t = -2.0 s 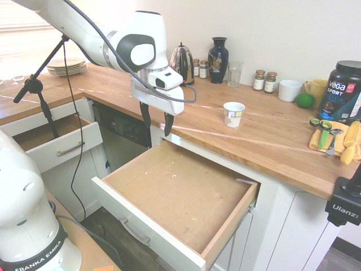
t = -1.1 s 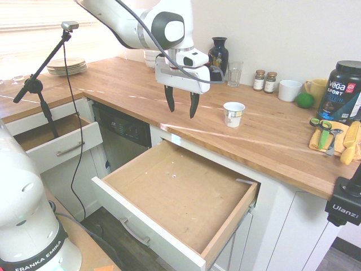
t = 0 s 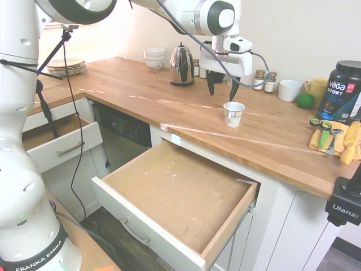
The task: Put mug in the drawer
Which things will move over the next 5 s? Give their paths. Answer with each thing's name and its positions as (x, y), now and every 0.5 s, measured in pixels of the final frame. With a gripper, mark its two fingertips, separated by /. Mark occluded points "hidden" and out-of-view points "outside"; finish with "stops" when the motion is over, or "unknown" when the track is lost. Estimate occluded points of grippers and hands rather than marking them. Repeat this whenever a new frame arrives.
gripper: (231, 99)/(214, 93) (233, 107)/(217, 102) (232, 114)/(216, 108) (231, 119)/(215, 113) (231, 122)/(215, 116) (230, 122)/(216, 116) (228, 121)/(221, 118) (225, 119)/(224, 118) (225, 118)/(225, 118) (226, 115)/(226, 115) (227, 111)/(227, 111)

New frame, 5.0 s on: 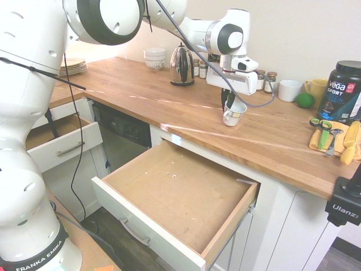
white patterned mug: (234, 113) (232, 106) (220, 106) (208, 111) (197, 126) (188, 146) (189, 169) (195, 183) (196, 186) (193, 188) (193, 189)
gripper: (227, 111)/(227, 111) (225, 103)/(225, 103) (213, 102)/(213, 102) (201, 110)/(201, 110) (188, 127)/(188, 127) (181, 145)/(181, 145) (182, 168)/(182, 168) (190, 181)/(190, 181) (188, 185)/(188, 185) (187, 188)/(187, 188) (187, 188)/(187, 188)

